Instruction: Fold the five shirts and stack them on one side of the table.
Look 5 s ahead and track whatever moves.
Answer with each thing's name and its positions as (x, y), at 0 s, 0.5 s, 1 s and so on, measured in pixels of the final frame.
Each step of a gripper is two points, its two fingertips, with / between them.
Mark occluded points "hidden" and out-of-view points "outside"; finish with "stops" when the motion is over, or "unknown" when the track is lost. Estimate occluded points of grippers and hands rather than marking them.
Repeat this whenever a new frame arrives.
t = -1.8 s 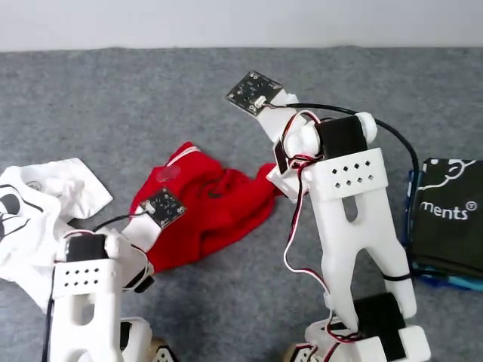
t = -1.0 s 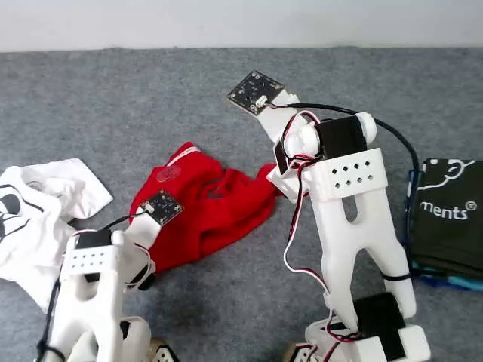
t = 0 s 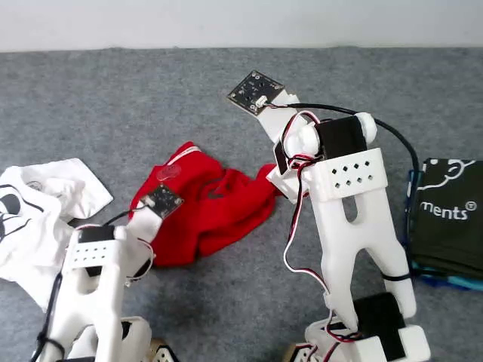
red T-shirt: (199, 207) (201, 190) (198, 197) (196, 204) (199, 206) (211, 199) (223, 192) (227, 189) (230, 187) stops
left gripper: (139, 259)/(136, 256) (89, 175)/(83, 172) outside outside outside outside (89, 94)/(82, 90) (94, 88)/(80, 81) (99, 82)/(79, 72) (113, 100)/(92, 84) (160, 148)/(140, 137)
right gripper: (281, 179)/(286, 175) (317, 159)/(323, 155) (355, 146)/(366, 141) (392, 133)/(409, 127) (401, 124)/(419, 117) (367, 119)/(379, 114) (332, 115)/(339, 112) (326, 103)/(333, 100) (320, 92)/(327, 88) (315, 98)/(321, 95) (315, 112)/(321, 109)

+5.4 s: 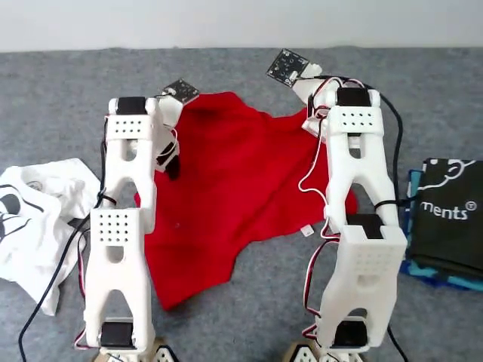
red T-shirt: (232, 189) (230, 192) (228, 201) (228, 201) (228, 201) (228, 201) (230, 209) stops
left gripper: (174, 178)/(152, 170) (165, 189)/(148, 181) (151, 234)/(136, 225) (161, 202)/(143, 194) (171, 171)/(151, 164) (168, 181)/(150, 173) (163, 215)/(147, 207) (167, 212)/(146, 202) (155, 181)/(132, 178) (160, 167)/(139, 166) (166, 162)/(145, 161)
right gripper: (315, 121)/(321, 118) (315, 121)/(321, 118) (315, 121)/(321, 118) (315, 121)/(321, 118) (315, 121)/(321, 118) (315, 123)/(321, 120) (314, 124)/(320, 121) (314, 124)/(320, 121) (315, 127)/(321, 124) (306, 129)/(312, 126) (300, 130)/(306, 127)

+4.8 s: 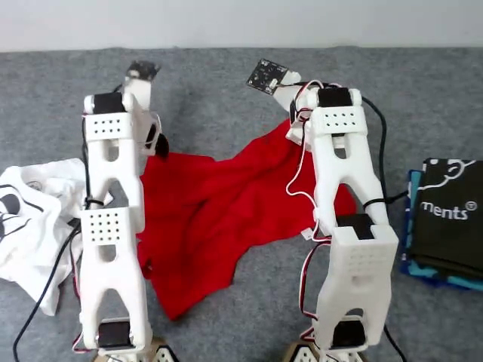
red T-shirt: (232, 210) (232, 210) (232, 209) (230, 204) (214, 158) (187, 106) (192, 170) (208, 207) (216, 192) (225, 177) (228, 176)
left gripper: (164, 158)/(143, 159) (168, 167)/(147, 163) (162, 164)/(155, 162) (152, 139)/(147, 138) (104, 47)/(97, 47) (51, 2)/(41, 2) outside (75, 44)/(66, 45) (109, 35)/(102, 36) (143, 27)/(137, 26) (150, 51)/(144, 50)
right gripper: (300, 130)/(306, 127) (300, 130)/(306, 127) (300, 130)/(306, 127) (301, 122)/(307, 119) (321, 87)/(328, 83) (361, 54)/(371, 48) (398, 152)/(414, 137) (365, 148)/(377, 142) (352, 120)/(362, 115) (339, 93)/(347, 88) (331, 98)/(338, 94)

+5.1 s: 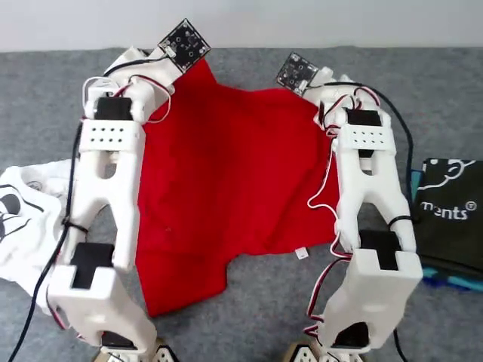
red T-shirt: (228, 178) (229, 200) (229, 220) stops
left gripper: (148, 60)/(142, 59) (130, 121)/(124, 118) (127, 163)/(119, 161) (113, 238)/(86, 238) (117, 217)/(92, 211) (121, 199)/(97, 188) (148, 190)/(124, 179) (160, 184)/(140, 178) (160, 182)/(141, 177) (158, 181)/(140, 176) (135, 180)/(117, 176)
right gripper: (330, 103)/(337, 100) (329, 140)/(335, 136) (333, 187)/(349, 170) (332, 202)/(352, 185) (330, 185)/(350, 170) (327, 171)/(346, 158) (321, 170)/(341, 157) (319, 178)/(334, 166) (324, 174)/(336, 165) (329, 168)/(339, 161) (323, 170)/(332, 164)

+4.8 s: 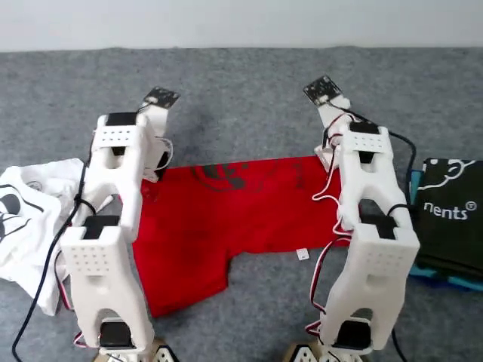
red T-shirt: (230, 219) (230, 219) (230, 219) (230, 219) (230, 219) (231, 219) (234, 215) (237, 211) (240, 208) stops
left gripper: (157, 180)/(139, 175) (103, 181)/(85, 178) (49, 181)/(31, 182) outside outside outside outside outside outside outside outside
right gripper: (333, 164)/(341, 159) (307, 177)/(319, 170) (281, 190)/(296, 182) (242, 224)/(255, 213) (195, 272)/(200, 257) (157, 306)/(157, 288) (160, 280)/(160, 268) (162, 255)/(163, 247) (170, 224)/(171, 218) (181, 198)/(184, 192) (186, 194)/(191, 187)

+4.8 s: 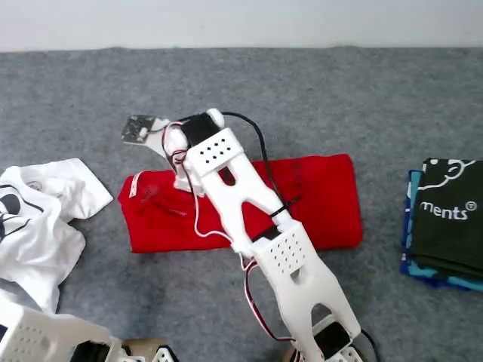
red T-shirt: (241, 207) (241, 207) (241, 207) (241, 207) (241, 207) (241, 207) (244, 207) (254, 208) (247, 208) (224, 209) (212, 209)
right gripper: (189, 187)/(195, 180) (181, 204)/(185, 197) (182, 210)/(185, 203) (225, 182)/(232, 175) (269, 174)/(283, 167) (299, 192)/(319, 184) (327, 205)/(350, 197) (349, 199)/(361, 195) (331, 193)/(337, 190) (265, 190)/(270, 186) (214, 191)/(219, 186)

